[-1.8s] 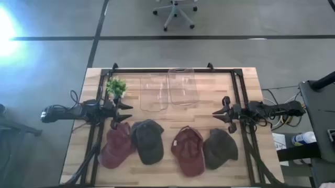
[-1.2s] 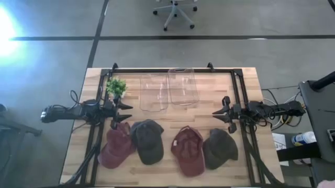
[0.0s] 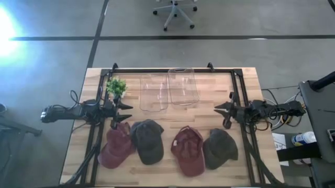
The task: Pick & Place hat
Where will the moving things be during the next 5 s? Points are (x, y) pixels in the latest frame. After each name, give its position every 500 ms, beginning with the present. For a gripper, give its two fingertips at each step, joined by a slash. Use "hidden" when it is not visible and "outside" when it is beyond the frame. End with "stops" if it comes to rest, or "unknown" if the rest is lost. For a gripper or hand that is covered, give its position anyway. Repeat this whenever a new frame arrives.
robot's left gripper: (133, 109)/(132, 116) (133, 109)/(132, 115) (133, 109)/(132, 116) (133, 109)/(132, 116) (133, 109)/(132, 116) (133, 109)/(132, 116) (133, 109)/(133, 116) (133, 109)/(133, 116) (133, 109)/(133, 116) (127, 98)/(124, 100) (139, 105)/(140, 107)
robot's right gripper: (214, 110)/(214, 108) (217, 114)/(216, 112) (225, 94)/(224, 94) (203, 121)/(203, 122) (204, 147)/(206, 147) (200, 155)/(205, 152) (193, 149)/(197, 147) (192, 146)/(192, 146) (196, 139)/(196, 138) stops

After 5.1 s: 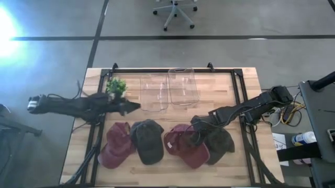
maroon baseball cap: (186, 146) (185, 145) (183, 143) (178, 137) (177, 135) (179, 136) (180, 136) stops
robot's left gripper: (144, 107)/(145, 109) (159, 124)/(160, 129) (167, 124)/(168, 130) (177, 126)/(178, 132) (180, 128)/(181, 134) (179, 127)/(181, 132) (178, 126)/(181, 131) (179, 126)/(181, 131) (181, 124)/(184, 130) stops
robot's right gripper: (195, 138)/(195, 138) (194, 137)/(194, 137) (191, 136)/(191, 136) (185, 129)/(185, 129) (182, 126)/(182, 126) (185, 128)/(185, 128) (189, 133)/(192, 130) (191, 118)/(197, 115) (185, 125)/(191, 122) stops

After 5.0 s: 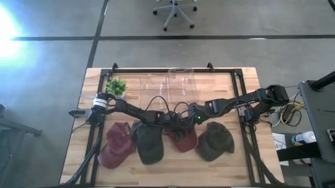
black baseball cap: (148, 141) (148, 141) (148, 141) (148, 141) (148, 145) (148, 145) (148, 145) (148, 145) (148, 147) (149, 150) (150, 151)
robot's left gripper: (182, 126)/(185, 131) (179, 127)/(181, 133) (175, 127)/(176, 134) (167, 122)/(168, 129) (165, 130)/(166, 136) (172, 125)/(173, 131) (169, 126)/(170, 133) (165, 125)/(166, 132) (160, 130)/(160, 137) (165, 135)/(165, 142) (166, 133)/(166, 139)
robot's right gripper: (186, 124)/(190, 122) (188, 124)/(189, 124) (192, 126)/(192, 126) (192, 126)/(194, 124) (193, 126)/(196, 124) (193, 127)/(196, 124) (197, 127)/(199, 124) (201, 125)/(205, 120) (207, 127)/(210, 121) (201, 137)/(205, 131) (184, 128)/(188, 123)

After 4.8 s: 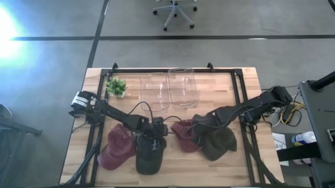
robot's left gripper: (167, 134)/(166, 141) (166, 128)/(167, 135) (172, 123)/(173, 129) (172, 127)/(173, 133) (172, 130)/(173, 136) (161, 128)/(162, 134) (158, 130)/(159, 136) (158, 135)/(160, 141) (160, 142)/(163, 145) (159, 141)/(163, 145) (160, 127)/(165, 131)
robot's right gripper: (195, 137)/(198, 131) (179, 127)/(183, 123) (183, 132)/(187, 127) (180, 135)/(184, 130) (179, 134)/(182, 129) (180, 133)/(183, 127) (180, 131)/(182, 124) (196, 132)/(196, 124) (204, 130)/(204, 123) (199, 134)/(201, 127) (196, 135)/(198, 128)

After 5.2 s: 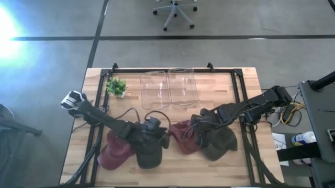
maroon baseball cap: (186, 136) (186, 136) (187, 136) (188, 136) (191, 137) stops
black baseball cap: (149, 146) (150, 144) (152, 141) (154, 138) (155, 136) (156, 136) (154, 137) (152, 137) (149, 137) stops
robot's left gripper: (167, 130)/(172, 133) (167, 144)/(172, 147) (170, 138)/(175, 140) (170, 134)/(175, 137) (178, 135)/(182, 140) (179, 135)/(182, 140) (172, 142)/(174, 149) (172, 142)/(174, 148) (167, 142)/(168, 149) (145, 138)/(146, 146) (136, 140)/(135, 148)
robot's right gripper: (195, 136)/(196, 128) (194, 137)/(197, 130) (185, 141)/(189, 136) (183, 140)/(187, 135) (184, 146)/(187, 140) (185, 146)/(188, 141) (191, 148)/(195, 142) (202, 144)/(208, 140) (188, 149)/(193, 143) (182, 151)/(187, 147) (178, 149)/(185, 145)

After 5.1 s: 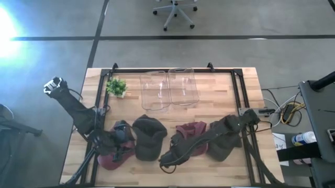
maroon baseball cap: (193, 138) (193, 138) (192, 137) (190, 136) (181, 136) (175, 138) (174, 136) (175, 136) (174, 137) (176, 139) (179, 141)
robot's left gripper: (135, 140)/(134, 149) (134, 141)/(133, 149) (133, 141)/(132, 149) (133, 141)/(132, 149) (133, 141)/(132, 149) (133, 141)/(133, 148) (133, 140)/(133, 148) (138, 143)/(137, 151) (156, 140)/(156, 148) (166, 140)/(166, 147) (168, 134)/(169, 141)
robot's right gripper: (181, 149)/(189, 145) (179, 145)/(187, 141) (179, 141)/(184, 138) (182, 138)/(185, 137) (169, 144)/(169, 144) (172, 144)/(172, 144) (178, 141)/(178, 141) (181, 139)/(181, 139) (181, 140)/(181, 141) (181, 140)/(181, 142) (182, 149)/(183, 150)

